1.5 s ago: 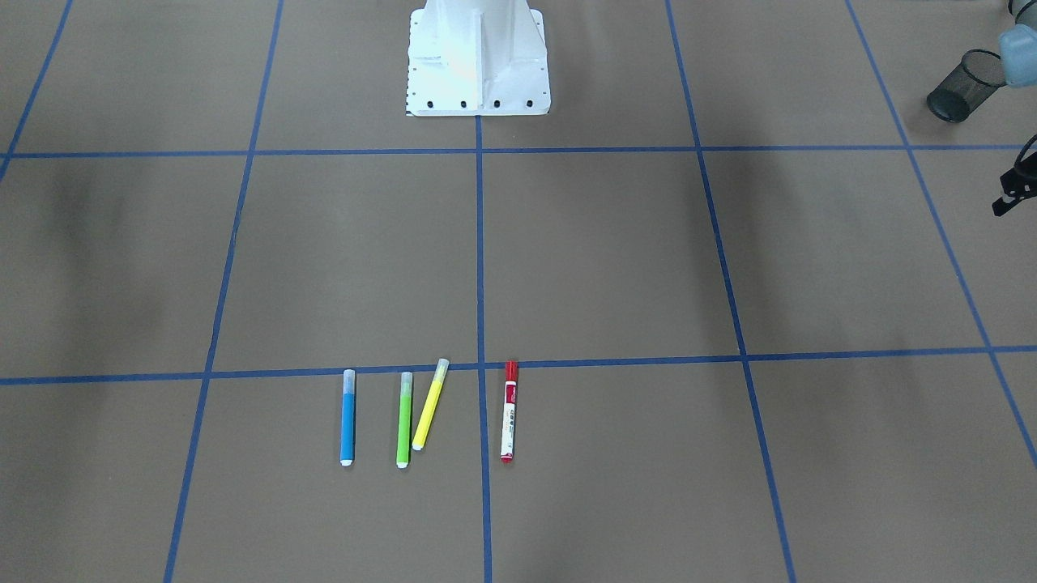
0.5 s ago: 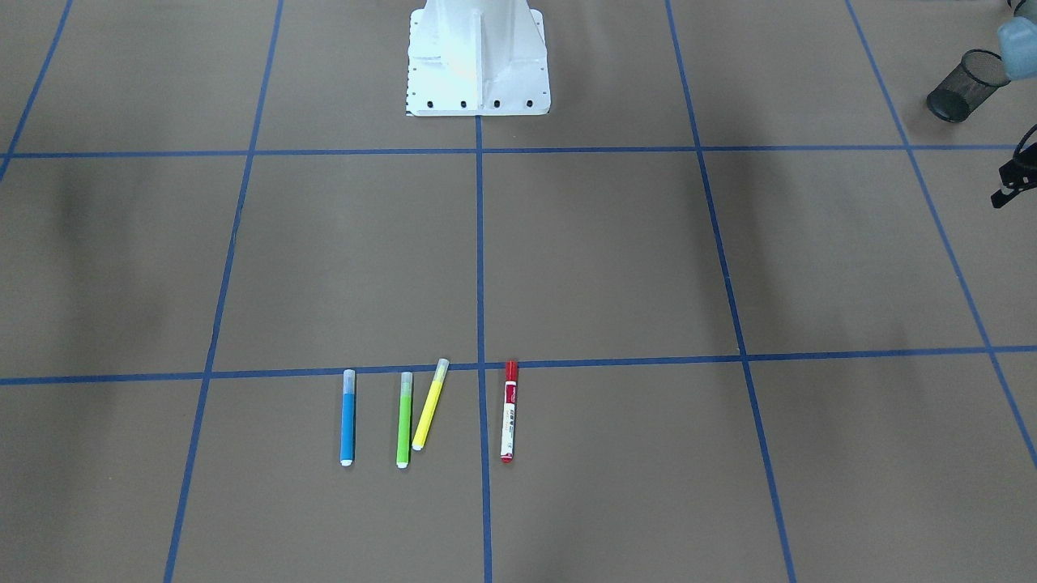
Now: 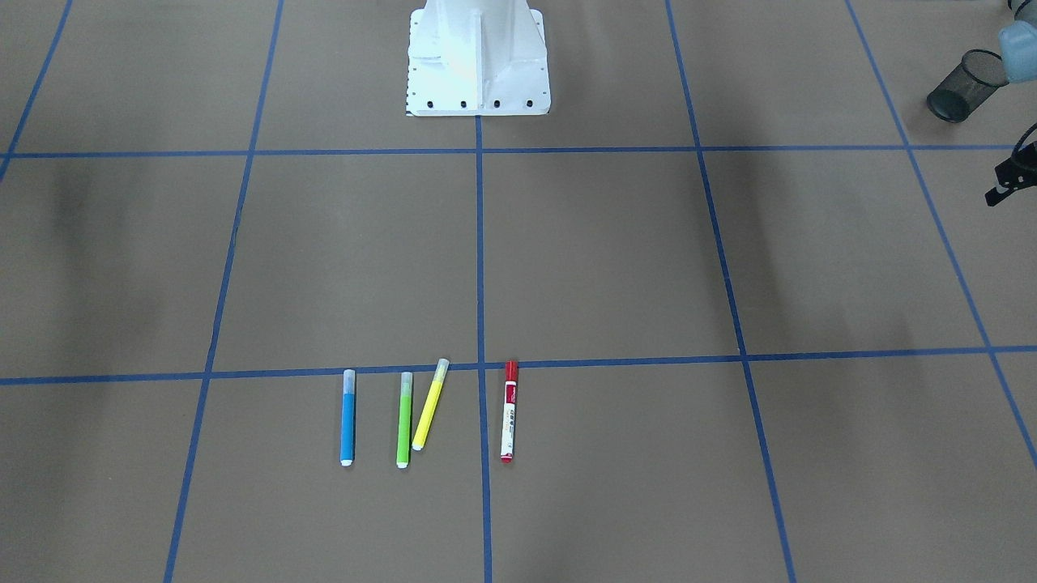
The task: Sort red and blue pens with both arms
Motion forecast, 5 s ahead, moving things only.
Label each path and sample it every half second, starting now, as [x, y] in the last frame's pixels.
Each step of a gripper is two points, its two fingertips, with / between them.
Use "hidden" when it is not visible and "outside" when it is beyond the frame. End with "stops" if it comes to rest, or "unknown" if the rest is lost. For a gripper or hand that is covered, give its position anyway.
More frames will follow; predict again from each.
robot's left gripper: outside/[991, 203] outside/[985, 199] outside/[982, 198] outside/[981, 195] [1035, 202]/[978, 189] [976, 225]/[918, 208] [814, 276]/[757, 258] [659, 314]/[602, 299] [587, 350]/[531, 333] [551, 372]/[501, 358] [541, 379]/[498, 367]
robot's right gripper: [5, 244]/outside [8, 240]/outside [5, 236]/outside [9, 233]/outside [24, 225]/outside [32, 222]/outside [50, 220]/outside [67, 225]/[11, 248] [77, 225]/[21, 249] [85, 225]/[30, 249] [88, 226]/[32, 250]

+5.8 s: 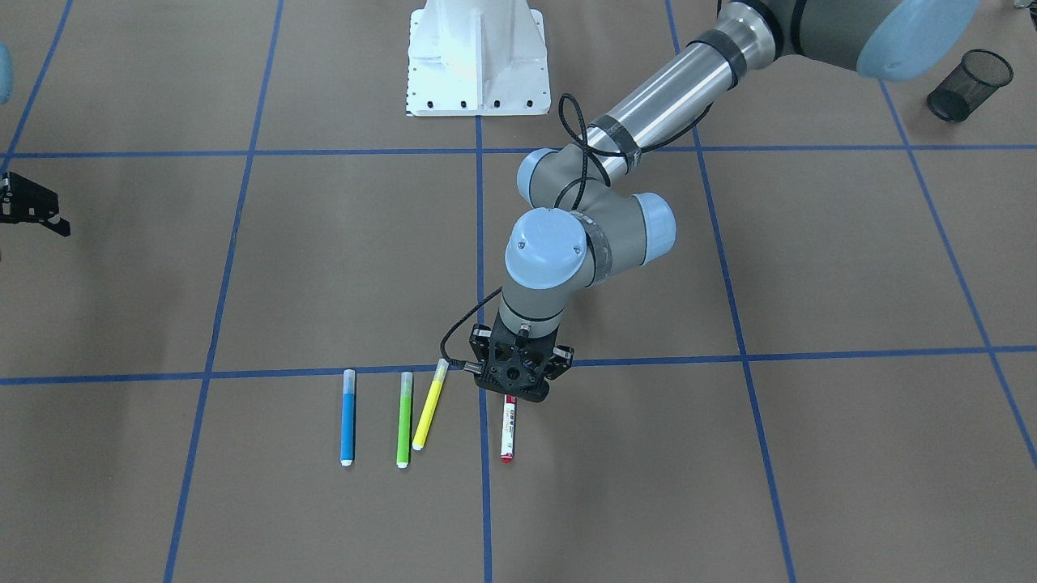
red and white pen: [509, 411] [566, 397] [624, 382] [707, 357] [764, 334] [766, 326] [769, 317] [784, 304] [814, 287] [845, 270] [895, 238]
blue pen: [347, 418] [347, 418] [347, 418] [347, 418] [347, 418] [347, 418] [347, 418] [330, 417] [296, 415] [261, 412] [215, 396]
robot's left gripper: [529, 376]/[500, 368] [517, 374]/[507, 372] [589, 351]/[578, 349] [715, 322]/[704, 321] [766, 278]/[755, 278] [764, 271]/[753, 270] [762, 269]/[751, 269] [761, 269]/[750, 268] [762, 268]/[750, 267] [797, 245]/[786, 245] [895, 204]/[886, 205]
robot's right gripper: [95, 228]/[39, 251] [98, 232]/[41, 255] [188, 262]/[130, 281] [318, 299]/[258, 311] [378, 356]/[322, 365] [380, 369]/[339, 375] [384, 369]/[347, 374] [376, 371]/[356, 374] [367, 376]/[356, 377] [306, 370]/[295, 370] [264, 352]/[254, 352]

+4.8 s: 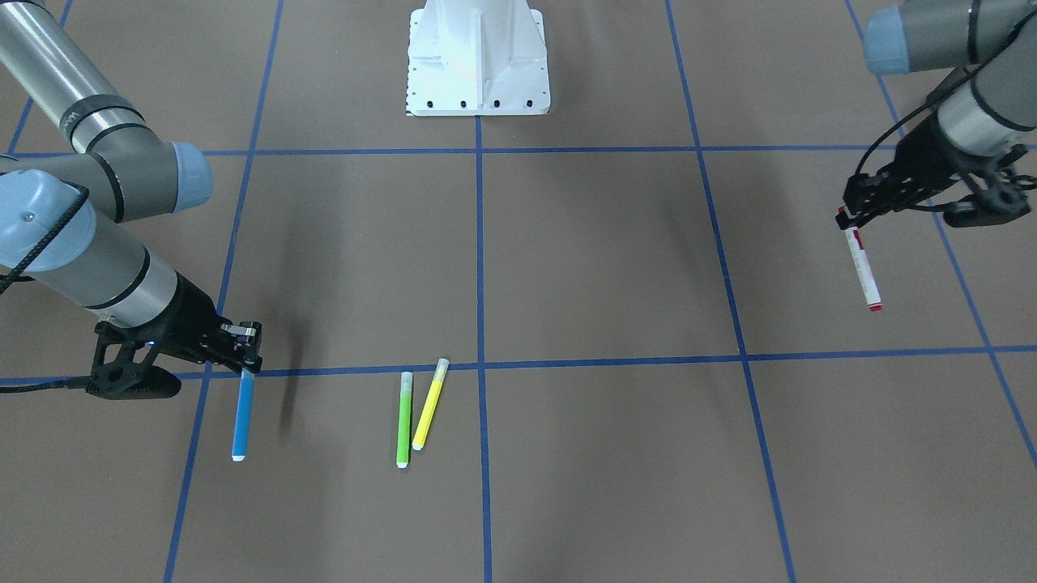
red and white pen: [860, 261] [932, 214] [1003, 167] hidden hidden hidden hidden [1015, 29] [1005, 36] [995, 47] [985, 62]
blue pen: [243, 411] [185, 380] [128, 349] [86, 318] [58, 287] [32, 259] [31, 255] [30, 252] [28, 250] [23, 247] [15, 243]
robot's left gripper: [848, 225]/[839, 225] [950, 174]/[942, 176] [1023, 132]/[1016, 134] [1025, 94]/[1019, 97] outside outside outside outside [1013, 4]/[1009, 8] [1011, 9]/[1005, 15] [1032, 22]/[1012, 41]
robot's right gripper: [274, 358]/[264, 359] [256, 348]/[246, 348] [181, 320]/[172, 320] [123, 248]/[115, 248] [83, 214]/[77, 214] [81, 210]/[75, 210] [80, 207]/[74, 207] [78, 206]/[72, 206] [77, 204]/[71, 204] [78, 203]/[72, 203] [79, 196]/[74, 196]

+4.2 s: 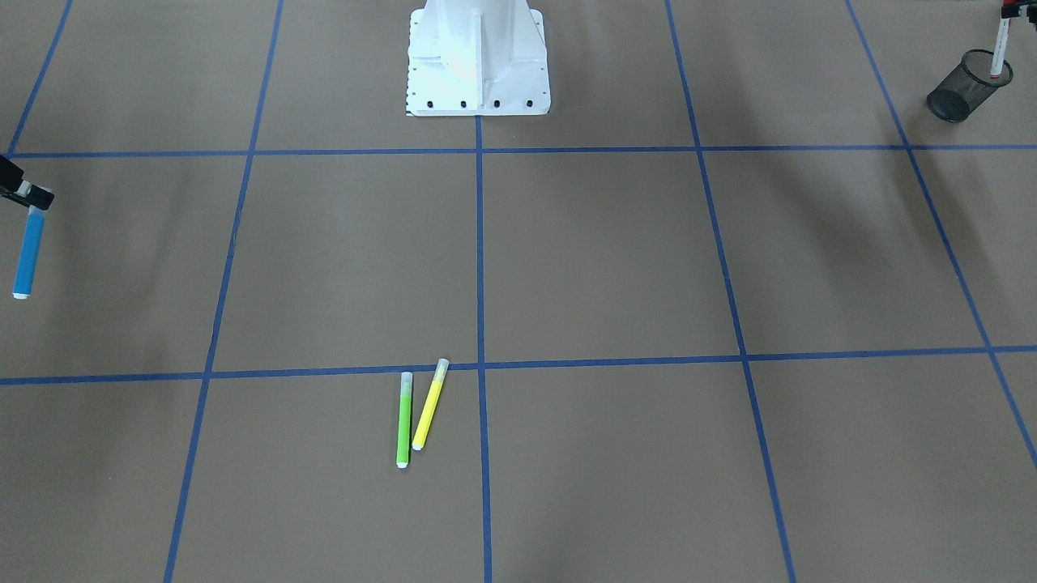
red and white pen: [1001, 39] [991, 54] [981, 68] [971, 83] stops
blue pen: [28, 249] [19, 246] [11, 242] [3, 238] hidden hidden hidden hidden hidden hidden hidden
robot's left gripper: [1011, 6]/[1007, 10] [1016, 12]/[1004, 25] outside/[1026, 56] outside outside outside outside outside outside stops
robot's right gripper: [77, 203]/[71, 204] [78, 201]/[72, 202] [79, 188]/[73, 188] [56, 196]/[50, 195] [4, 240]/outside outside outside outside outside outside outside

